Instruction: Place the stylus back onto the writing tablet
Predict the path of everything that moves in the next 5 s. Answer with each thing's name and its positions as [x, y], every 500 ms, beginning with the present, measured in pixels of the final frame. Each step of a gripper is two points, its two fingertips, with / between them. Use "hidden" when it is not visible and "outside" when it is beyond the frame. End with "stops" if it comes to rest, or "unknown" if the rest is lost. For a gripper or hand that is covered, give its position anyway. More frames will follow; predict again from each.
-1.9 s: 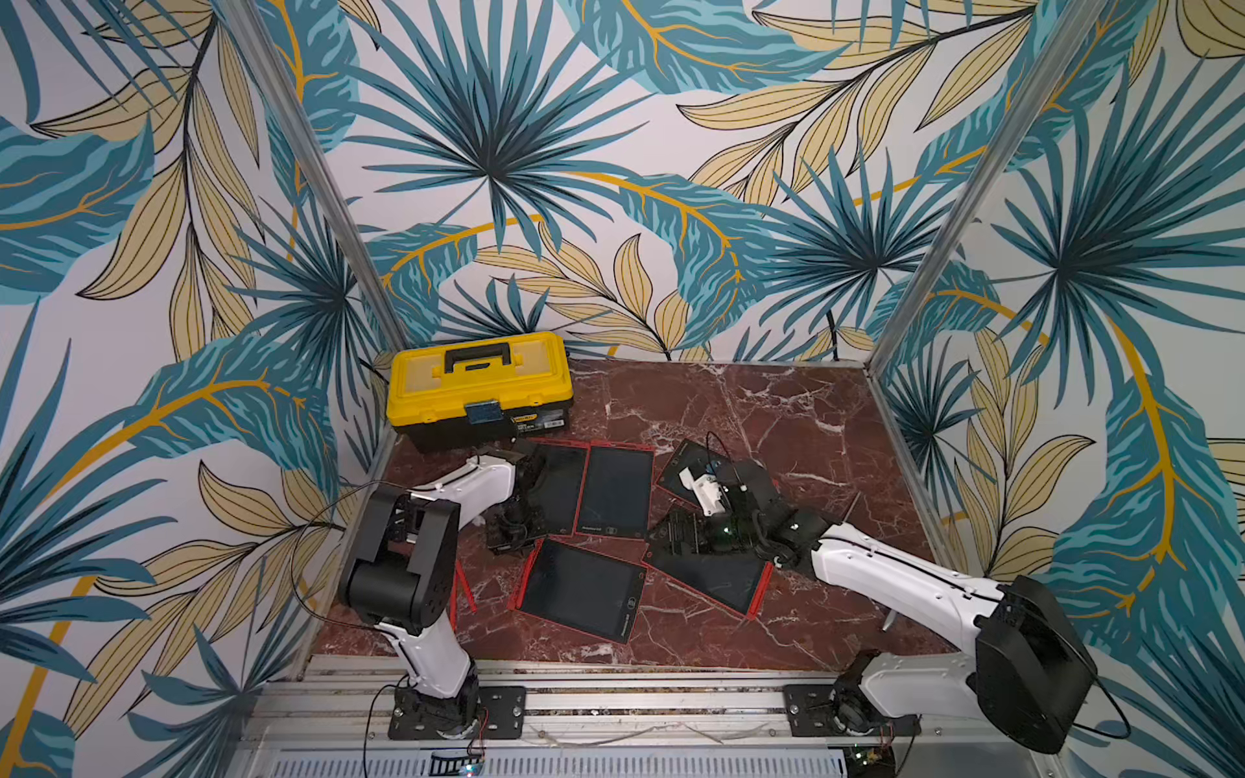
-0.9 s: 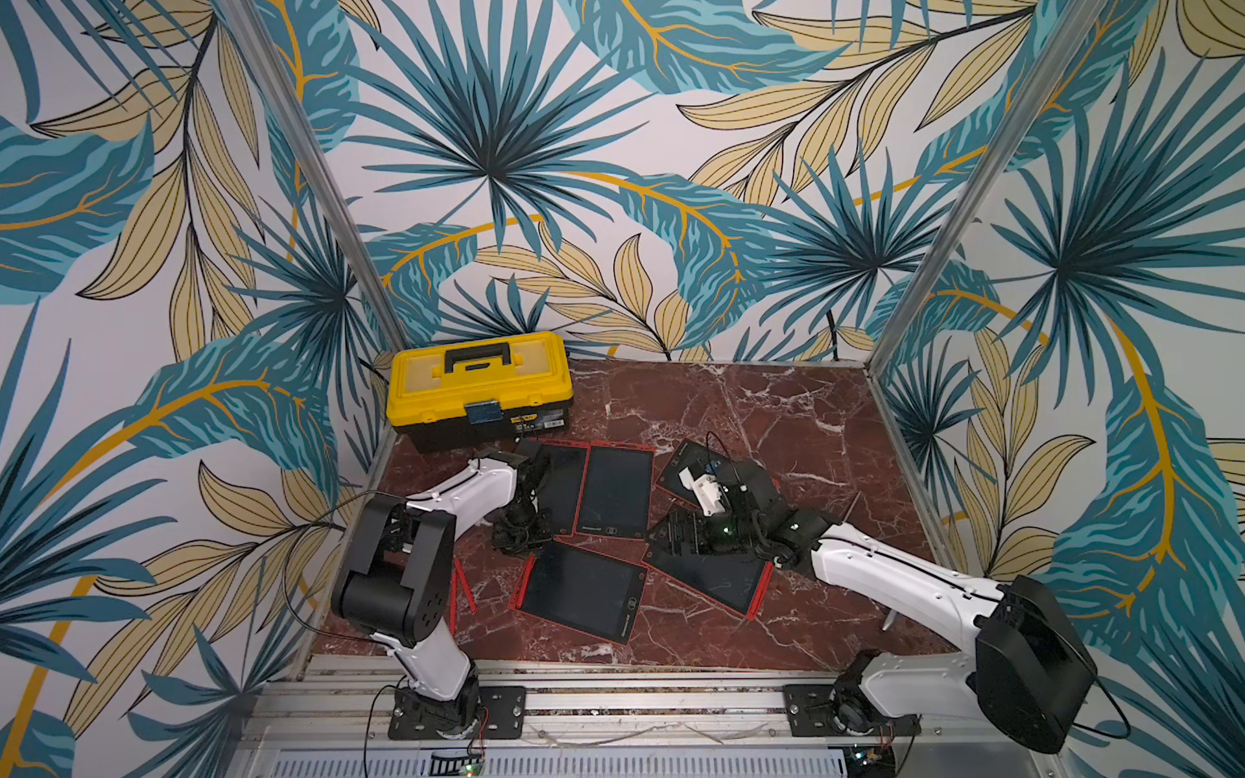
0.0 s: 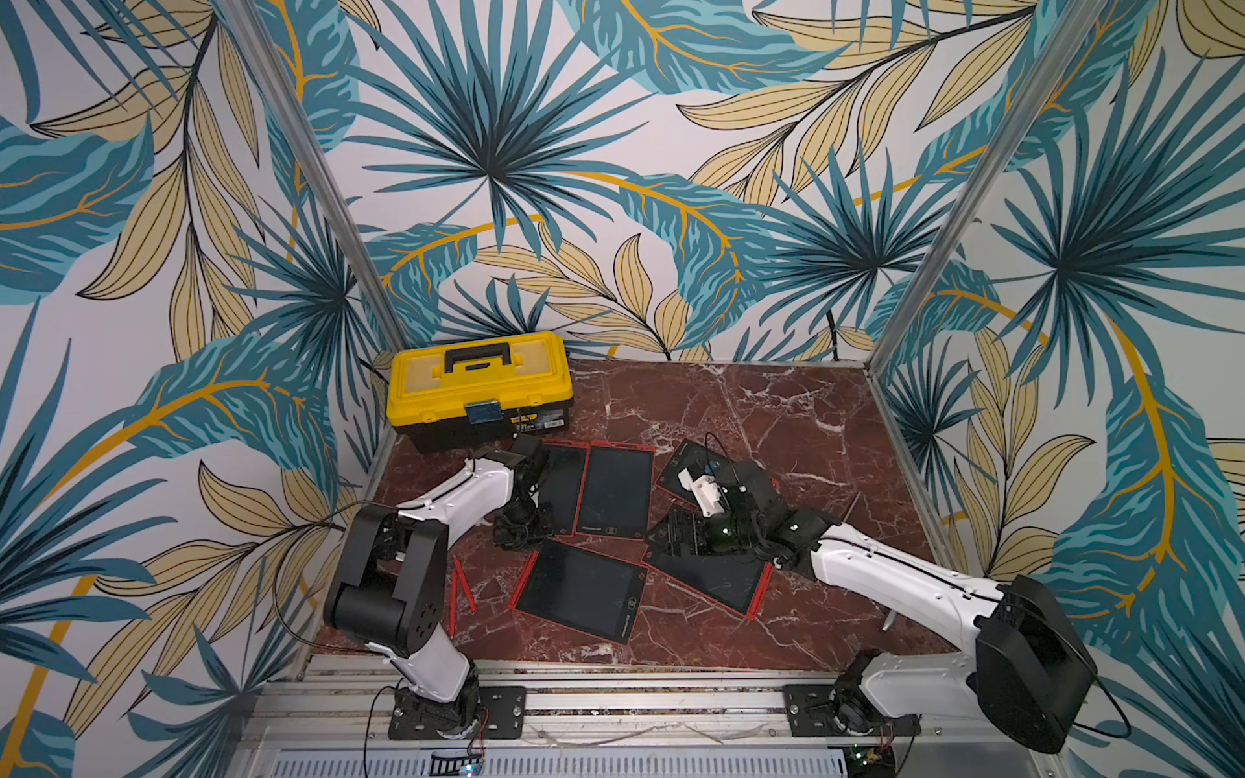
left gripper: [539, 543]/[533, 547] [536, 550]/[530, 554] [533, 558]/[527, 562] [531, 562]/[526, 566] [532, 556]/[527, 560] [535, 552]/[529, 556] [535, 554]/[529, 558] [535, 560]/[529, 564] [534, 566]/[528, 569] [528, 566]/[517, 572] [508, 552]/[485, 567]

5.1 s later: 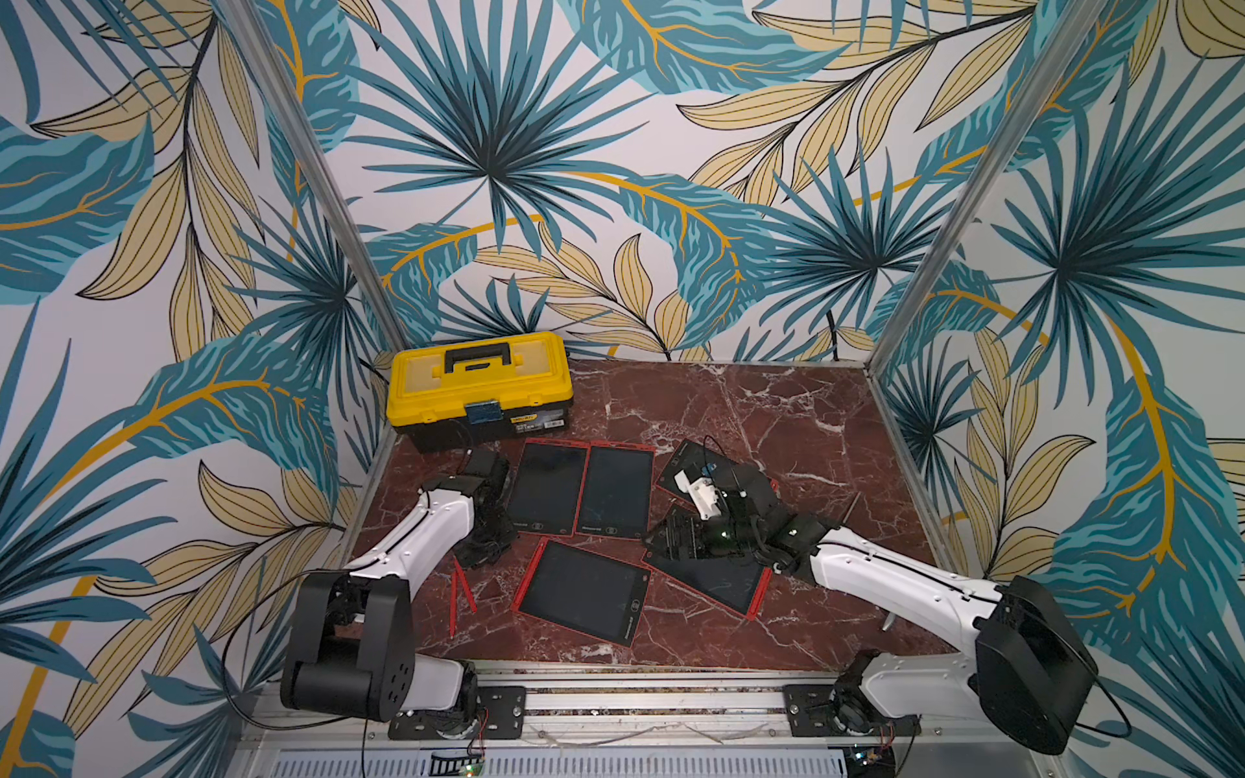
red stylus: [463, 585] [463, 585] [467, 584] [479, 576] [489, 567] [492, 555] [494, 548] stops
left gripper: [506, 550]/[480, 566] [479, 564]/[456, 578] [474, 572]/[459, 580] [479, 566]/[470, 571] [485, 557]/[479, 561] [489, 545]/[483, 549] [490, 538]/[484, 542] [492, 532]/[486, 536] stops

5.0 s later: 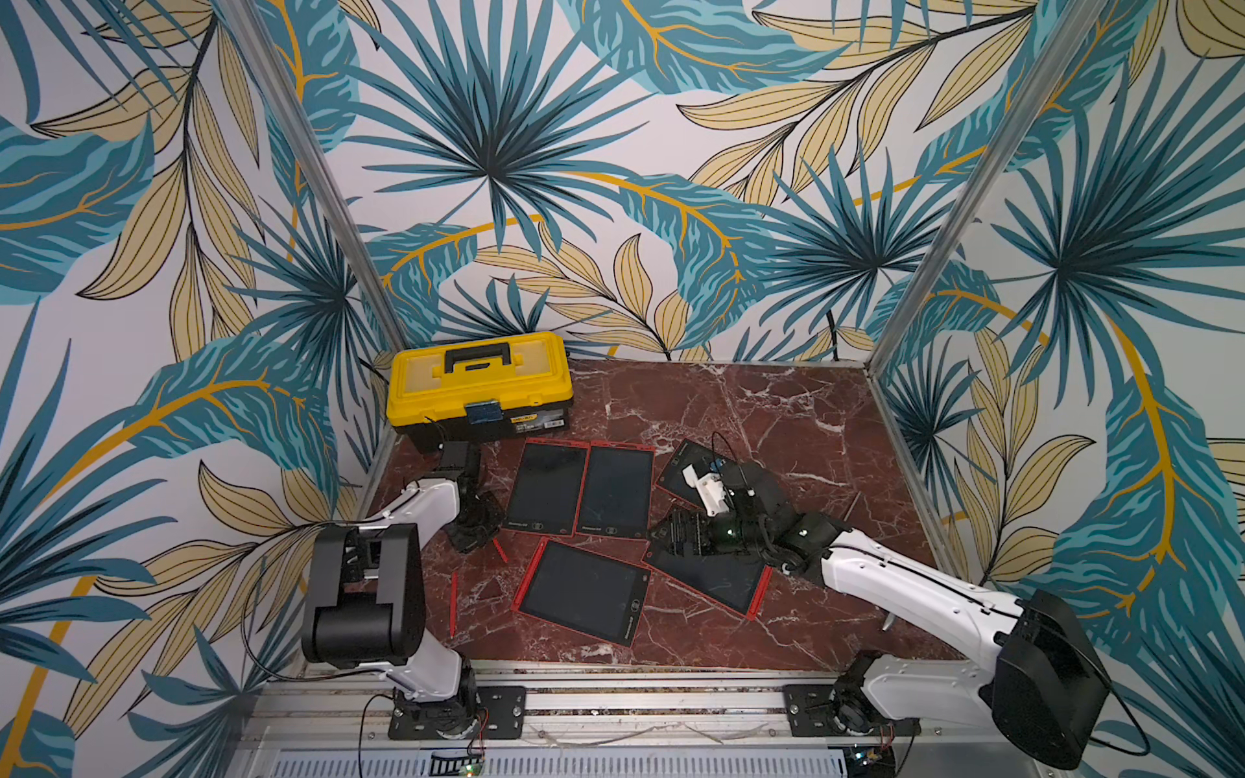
red stylus: [496, 539] [496, 539] [496, 539] [499, 535] [523, 510] [588, 463] [620, 450] stops
left gripper: [494, 529]/[488, 533] [497, 526]/[487, 534] [499, 525]/[487, 534] [498, 523]/[492, 528] [521, 503]/[515, 506] [585, 456]/[580, 460] [615, 445]/[611, 450] [619, 443]/[616, 449] [607, 449]/[601, 457] [574, 464]/[563, 478] [541, 478]/[525, 498]
right gripper: [652, 533]/[656, 548] [652, 533]/[656, 548] [652, 533]/[656, 548] [656, 529]/[660, 546] [669, 514]/[673, 532] [677, 489]/[679, 506] [677, 466]/[680, 483] [674, 457]/[678, 473] [670, 452]/[675, 468] [663, 439]/[669, 453] [656, 426]/[663, 438]

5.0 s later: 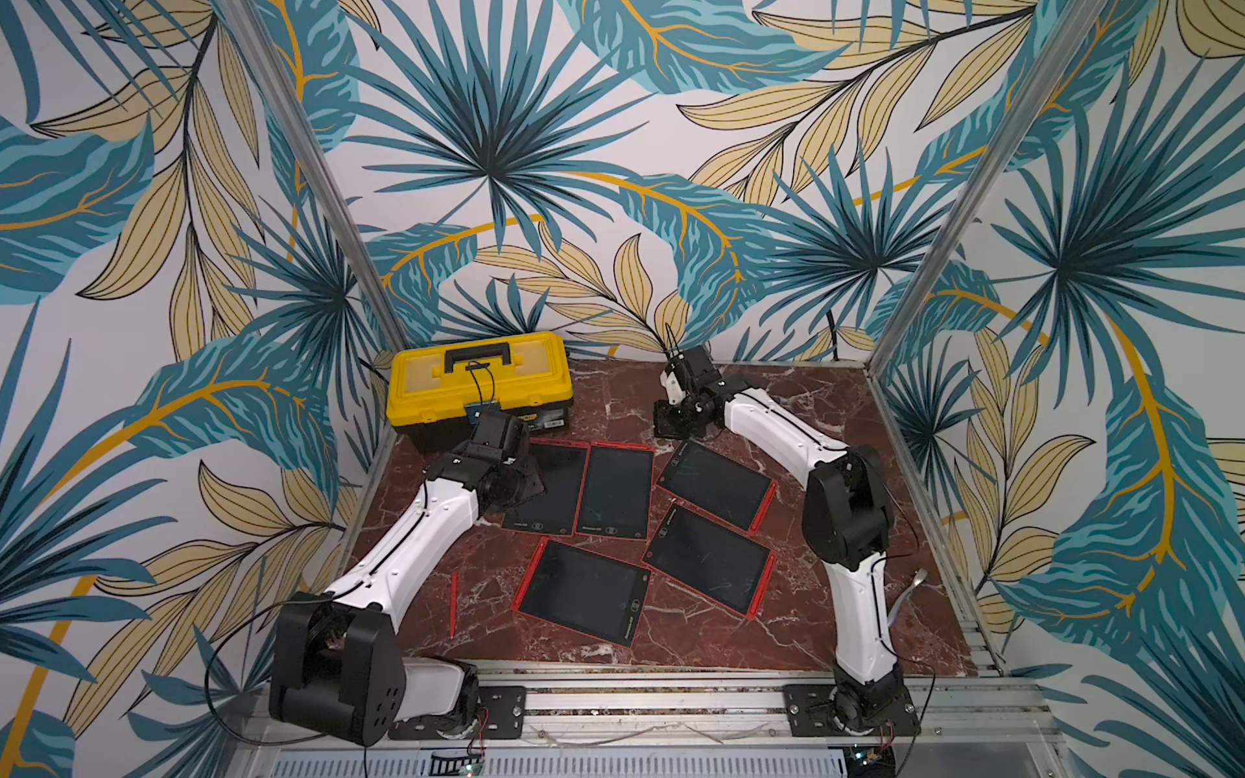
left gripper: [541, 478]/[525, 498] [537, 472]/[529, 499] [535, 469]/[531, 500] [535, 469]/[533, 500] [537, 469]/[535, 500] [537, 469]/[535, 500] [539, 469]/[537, 502] [550, 467]/[550, 498] [594, 452]/[594, 474] [617, 425]/[620, 447] [623, 414]/[625, 435]
right gripper: [656, 426]/[663, 438] [636, 427]/[644, 438] [625, 432]/[633, 442] [623, 438]/[631, 447] [619, 441]/[627, 447] [622, 440]/[629, 446] [621, 438]/[629, 444] [617, 430]/[625, 438] [646, 432]/[654, 441] [664, 449]/[671, 461] [673, 459]/[679, 471]

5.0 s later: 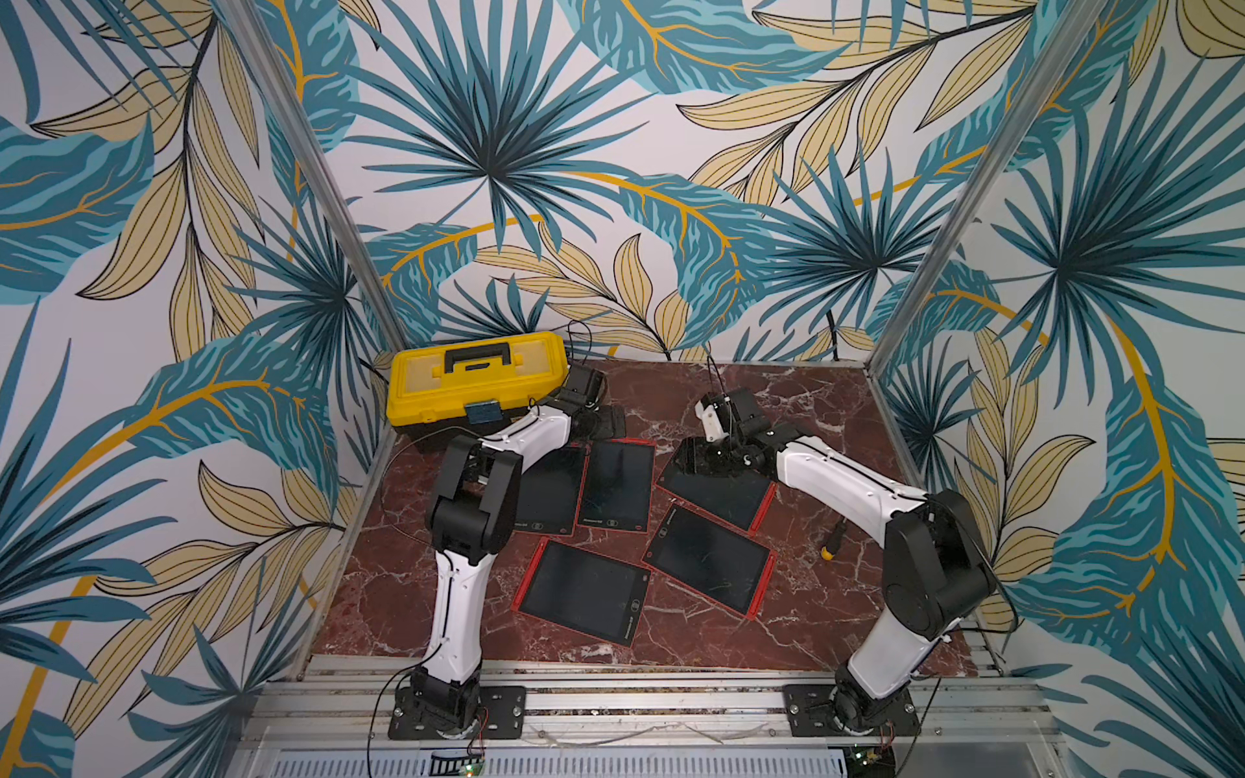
red stylus: [622, 440] [626, 442] [637, 448] [644, 456] [652, 463] stops
red-framed writing tablet: [617, 484] [618, 486] [623, 491] [626, 497] stops
red-framed writing tablet: [716, 484] [718, 485] [725, 489] [731, 491] stops
left gripper: [622, 414]/[624, 436] [631, 415]/[633, 436] [641, 423]/[643, 445] [635, 447]/[635, 470] [628, 470]/[627, 495] [622, 479]/[621, 506] [617, 482]/[617, 511] stops
right gripper: [673, 459]/[679, 471] [676, 458]/[681, 470] [677, 455]/[683, 468] [674, 451]/[681, 463] [672, 448]/[679, 458] [662, 451]/[669, 460] [649, 457]/[656, 465] stops

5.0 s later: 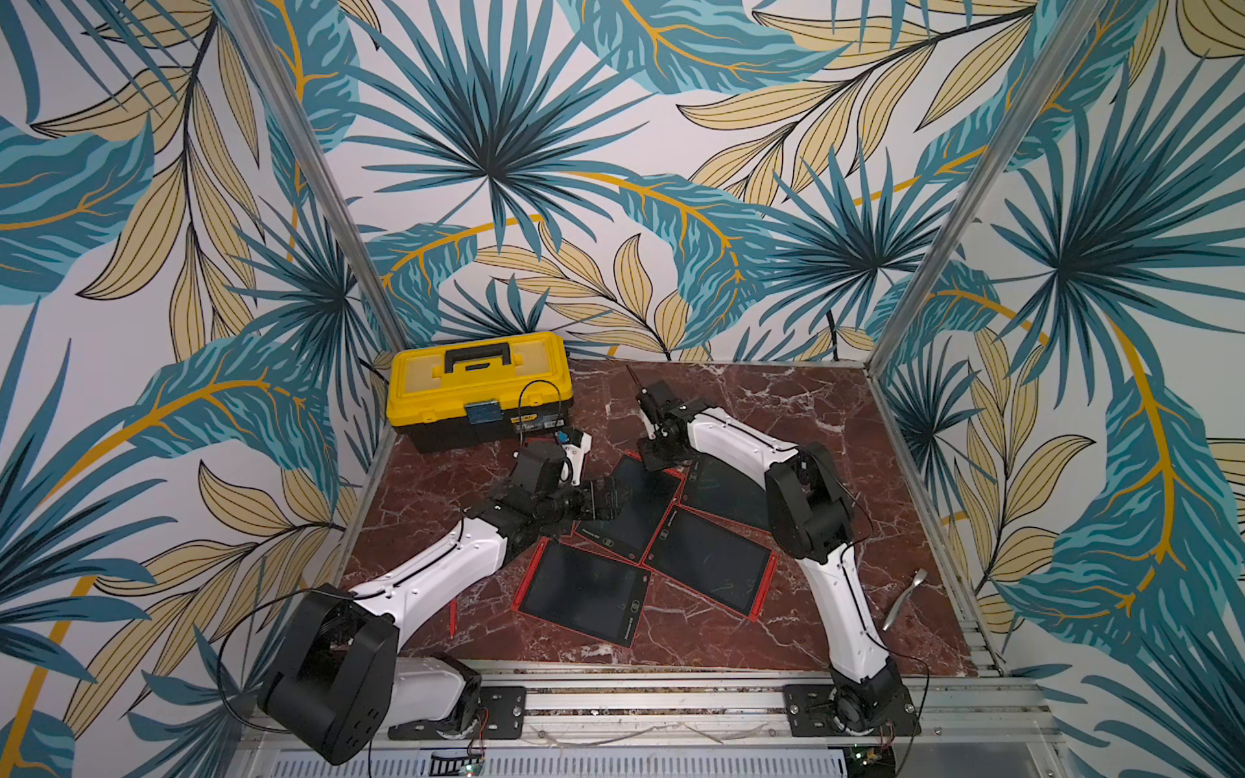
left gripper: [617, 486]/[617, 515] [613, 488]/[613, 517] [587, 500]/[588, 526] [546, 524]/[530, 549] [515, 545]/[487, 568] [496, 560]/[465, 580] [478, 576]/[443, 592] [470, 581]/[441, 595] [467, 582]/[446, 594] [464, 585]/[453, 592] [469, 582]/[461, 587]
right gripper: [644, 461]/[652, 469] [642, 463]/[650, 471] [644, 460]/[651, 469] [644, 476]/[652, 488] [641, 490]/[649, 503] [636, 497]/[644, 509] [632, 504]/[639, 516] stops

